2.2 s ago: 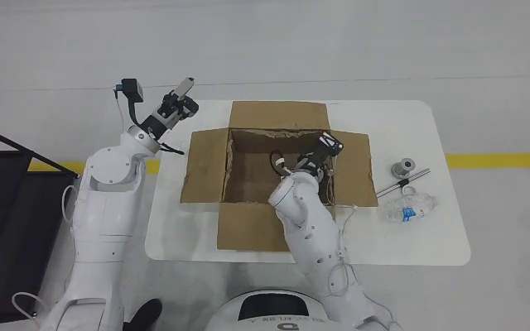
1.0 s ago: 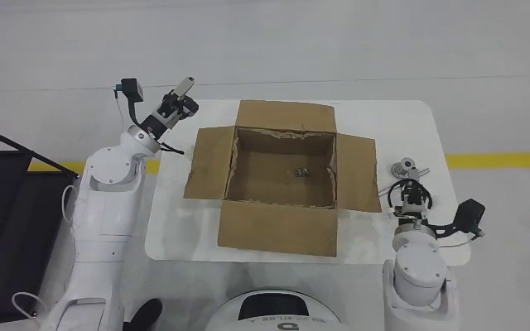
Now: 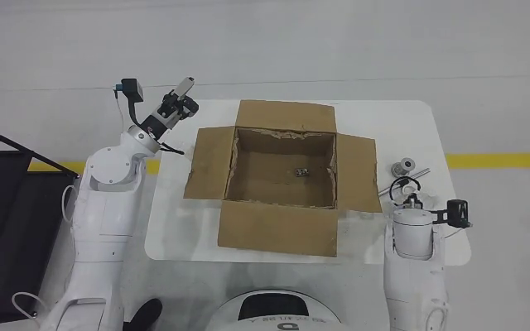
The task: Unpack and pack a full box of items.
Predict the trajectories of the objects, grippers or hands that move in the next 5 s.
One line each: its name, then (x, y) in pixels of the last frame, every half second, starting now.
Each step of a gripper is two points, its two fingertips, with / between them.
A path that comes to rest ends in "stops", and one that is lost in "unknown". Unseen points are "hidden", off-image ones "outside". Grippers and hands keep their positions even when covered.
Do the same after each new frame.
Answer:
clear plastic water bottle: (410, 206) (420, 215) (436, 210) (425, 180) (388, 173) (323, 167) (259, 161) (255, 171) (255, 176) (263, 177) (282, 178)
robot's right gripper: (414, 189)/(416, 226) (418, 208)/(418, 220) (447, 208)/(443, 219) (427, 173)/(423, 183) (399, 151)/(396, 161) (273, 144)/(285, 148) (258, 157)/(270, 159) (254, 164)/(266, 165) (250, 169)/(265, 170) (260, 151)/(293, 158) (372, 162)/(389, 183)

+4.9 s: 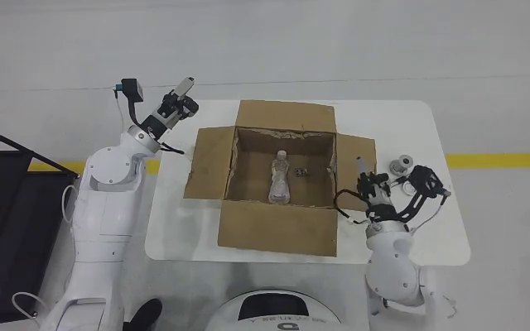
white tape ring: (409, 189) hidden hidden hidden hidden hidden hidden hidden (335, 152) (315, 152) (273, 164)
robot's right gripper: (356, 156)/(376, 175) (410, 176)/(416, 197) (409, 177)/(416, 195) (409, 186)/(417, 204) (416, 183)/(421, 201) (416, 181)/(422, 198) (429, 197)/(430, 197) (443, 185)/(443, 186) (361, 153)/(362, 153) (323, 151)/(323, 151) (270, 165)/(270, 165)

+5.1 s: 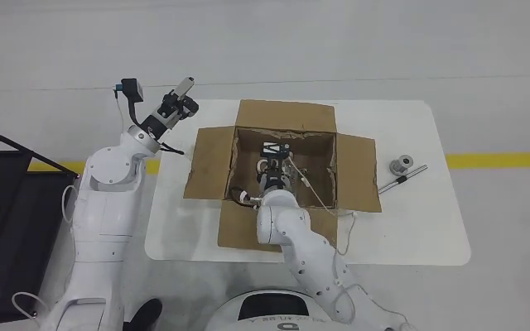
white tape ring: (263, 166) (268, 161) (274, 160) stops
robot's right gripper: (270, 164)/(270, 164) (275, 159)/(275, 159) (271, 146)/(304, 156) (365, 150)/(377, 169) (362, 147)/(384, 179) (393, 155)/(417, 190) (385, 167)/(412, 190) (395, 173)/(411, 190) (398, 177)/(410, 191) (407, 175)/(419, 191) (408, 173)/(420, 187)

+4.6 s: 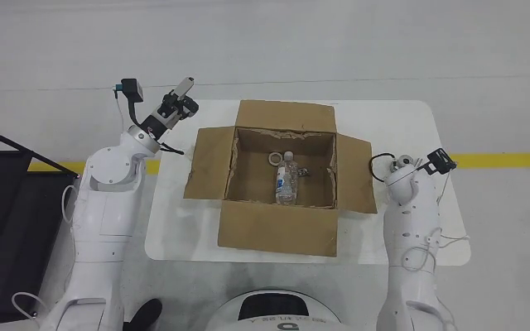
metal rod with black band: hidden hidden hidden hidden hidden hidden (417, 172) (388, 170) (344, 167) (308, 164) (304, 169)
robot's right gripper: (407, 173)/(419, 188) (409, 174)/(420, 188) (405, 178)/(415, 190) (400, 180)/(407, 188) (409, 185)/(410, 187) (430, 180)/(431, 182) (428, 162)/(428, 163) (379, 160)/(379, 161) (364, 159)/(365, 160) (298, 155)/(299, 156) (303, 164)/(305, 165)

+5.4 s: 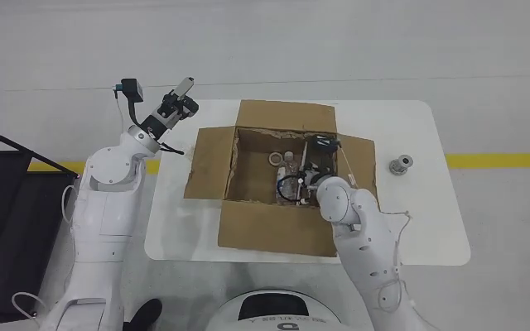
flanged metal cylinder: (401, 165) (401, 165) (401, 165) (401, 165) (401, 165) (401, 165) (401, 165) (404, 165) (384, 145) (361, 155) (293, 171)
robot's right gripper: (301, 167)/(303, 167) (297, 170)/(311, 172) (317, 159)/(352, 168) (358, 152)/(369, 162) (400, 136)/(411, 172) (395, 142)/(419, 178) (396, 142)/(416, 175) (407, 154)/(412, 165) (389, 134)/(387, 144) (372, 140)/(371, 149) (270, 173)/(279, 176)

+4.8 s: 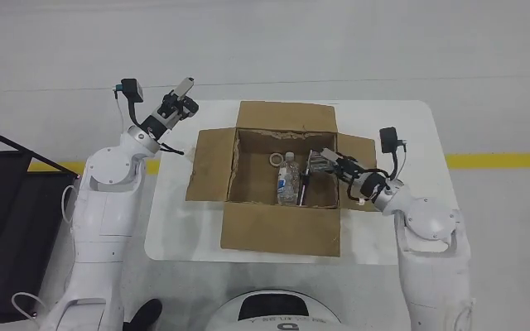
cardboard box: (284, 175) (284, 175) (284, 175) (284, 175) (284, 175) (284, 175) (284, 175) (285, 175) (282, 175) (274, 175) (272, 175)
flanged metal cylinder: (320, 163) (263, 180) (271, 175) (268, 189) (265, 201) stops
robot's left gripper: (193, 102)/(191, 81) (193, 102)/(191, 81) (193, 102)/(191, 81) (193, 102)/(191, 81) (193, 102)/(191, 81) (193, 102)/(191, 81) (193, 102)/(191, 81) (193, 102)/(191, 81) (193, 102)/(191, 81) (193, 102)/(191, 81) (178, 102)/(177, 79)
robot's right gripper: (322, 150)/(326, 156) (257, 173)/(268, 175) (260, 161)/(280, 167) (270, 146)/(308, 160) (353, 143)/(360, 163) (394, 131)/(390, 158) (398, 133)/(394, 169) (391, 130)/(368, 172) (390, 127)/(365, 172) (326, 141)/(325, 180) (327, 147)/(330, 182)

